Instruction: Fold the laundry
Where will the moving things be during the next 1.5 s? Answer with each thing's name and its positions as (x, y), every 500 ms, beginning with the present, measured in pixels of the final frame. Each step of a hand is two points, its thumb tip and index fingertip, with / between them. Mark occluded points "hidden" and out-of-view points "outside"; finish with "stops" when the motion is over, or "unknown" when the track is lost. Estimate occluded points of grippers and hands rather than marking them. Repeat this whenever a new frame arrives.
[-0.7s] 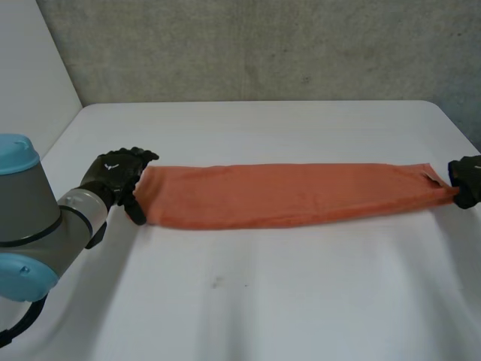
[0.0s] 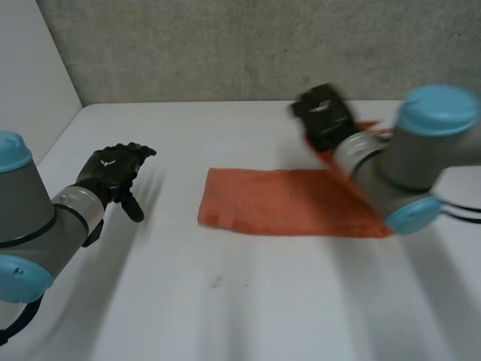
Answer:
orange towel: (309, 195) (283, 202) (281, 199) (235, 206)
left robot hand: (139, 218)/(155, 153) (164, 200)/(183, 132) (212, 213)/(232, 147) (181, 200)/(194, 130)
right robot hand: (311, 142)/(295, 116) (253, 199)/(221, 145) (347, 207)/(335, 174) (251, 240)/(224, 193)

